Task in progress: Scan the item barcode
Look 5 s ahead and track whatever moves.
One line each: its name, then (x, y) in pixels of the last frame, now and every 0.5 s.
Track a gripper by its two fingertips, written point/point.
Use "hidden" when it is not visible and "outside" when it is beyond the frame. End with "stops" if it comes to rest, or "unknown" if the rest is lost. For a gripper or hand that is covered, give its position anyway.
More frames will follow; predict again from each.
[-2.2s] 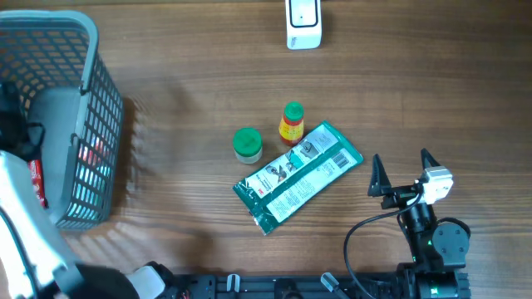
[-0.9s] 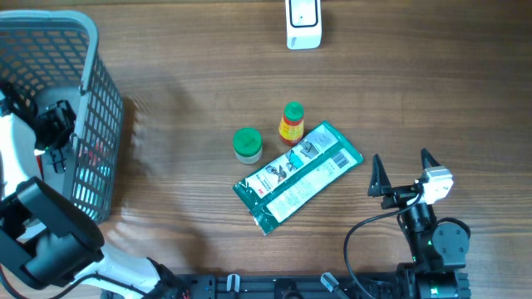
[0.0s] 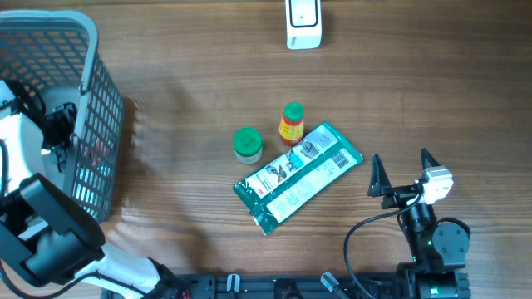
small red and white pack: (91, 152) (90, 145) (90, 142) (89, 141) (88, 140) (65, 121) (37, 97) (53, 83) (100, 70) (184, 116) (208, 140)
robot's left gripper: (94, 158)/(84, 123) (97, 154)/(91, 127) (87, 161)/(83, 133) (92, 159)/(90, 137) (92, 150)/(92, 147) (88, 145)/(88, 144) (45, 113)/(45, 113) (15, 103)/(15, 102) (103, 82)/(103, 81) (174, 122)/(175, 122) (200, 140)/(200, 140)

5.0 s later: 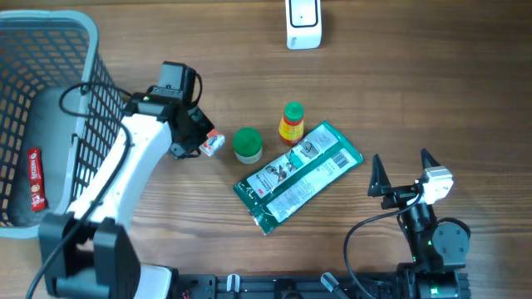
small red and white pack: (208, 140) (219, 128) (232, 128) stops
light teal packet: hidden hidden hidden hidden hidden hidden (86, 189) (86, 189) (86, 189) (84, 188) (74, 176)
robot's left gripper: (200, 140)/(200, 140) (210, 119)/(210, 119) (224, 128)/(231, 124) (202, 89)/(225, 74) (111, 47)/(149, 14) (16, 118)/(29, 66) (29, 145)/(26, 95) (50, 178)/(19, 145) (72, 187)/(46, 164) (96, 198)/(75, 179) (94, 189)/(88, 184)

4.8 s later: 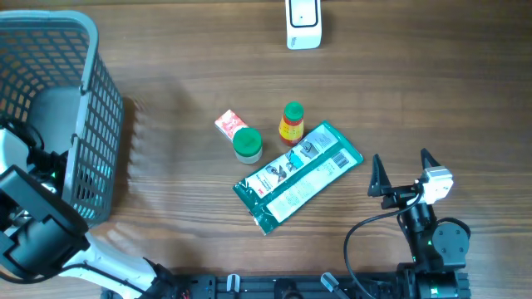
light teal packet: (82, 187) (61, 160) (56, 134) (120, 113) (184, 92) (250, 88) (318, 109) (385, 130) (412, 138) stops
robot's left gripper: (97, 194)/(86, 185) (83, 170)/(78, 165) (34, 133)/(25, 125) (13, 94)/(1, 79) (143, 69)/(145, 55) (262, 85)/(273, 76) (326, 109)/(343, 109) (331, 114)/(346, 117) (329, 112)/(350, 116) (273, 55)/(326, 55) (91, 52)/(137, 18)

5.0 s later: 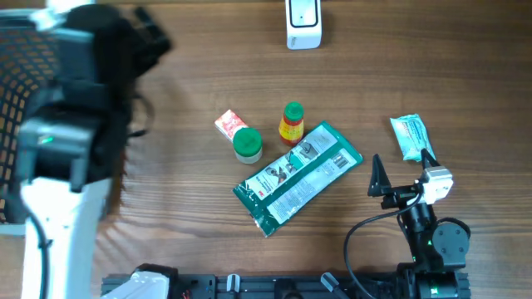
red stick sachet: hidden (33, 179) (33, 179) (33, 179) (35, 179) (38, 177) (44, 173) (22, 159) (40, 97) (137, 56) (276, 85)
robot's left gripper: (91, 52)/(137, 18) outside/(3, 70) outside/(31, 112) outside/(33, 154) (17, 188)/(58, 168) (29, 183)/(68, 164) (52, 168)/(53, 168) (22, 145)/(22, 145) (6, 69)/(6, 69) (155, 55)/(155, 55) (284, 84)/(284, 84)

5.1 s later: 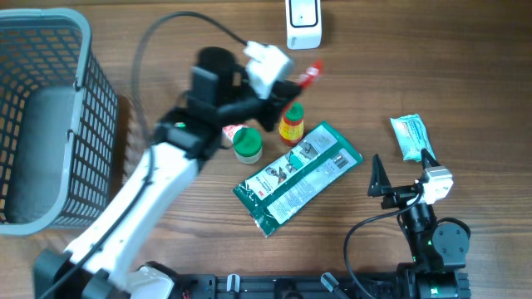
red stick sachet: (298, 90) (343, 130) (327, 149) stops
robot's left gripper: (305, 90)/(305, 90) (348, 126)/(348, 126) (329, 138)/(342, 143) (332, 122)/(351, 131) (290, 34)/(340, 68) outside/(203, 5) (149, 38)/(208, 71) (106, 92)/(165, 110) (133, 109)/(183, 124) (135, 108)/(185, 124) (140, 107)/(188, 122)
robot's right gripper: (377, 156)/(421, 150) (377, 156)/(421, 150) (377, 156)/(421, 150) (377, 156)/(421, 150) (377, 156)/(421, 150) (377, 156)/(421, 150) (377, 156)/(421, 150) (377, 156)/(421, 150) (379, 154)/(418, 152) (378, 154)/(378, 162) (368, 159)/(369, 165)

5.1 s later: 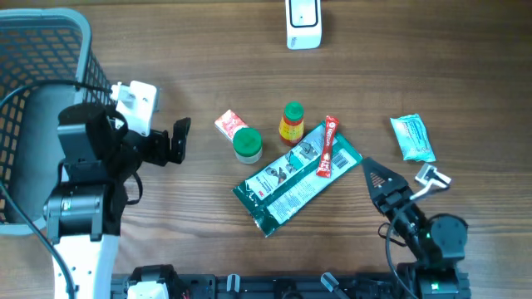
red stick sachet: (327, 146) (327, 146) (327, 146) (327, 146) (327, 148) (326, 151) (321, 158) (298, 186) (289, 157) (288, 146) (288, 146)
robot's right gripper: (365, 160)/(367, 167) (354, 144)/(375, 160) (339, 133)/(369, 144) (318, 146)/(343, 150) (323, 152)/(343, 154) (326, 157)/(327, 157) (314, 163)/(315, 163) (294, 186)/(294, 187) (287, 161)/(287, 161) (286, 150)/(286, 150) (286, 150)/(286, 150)

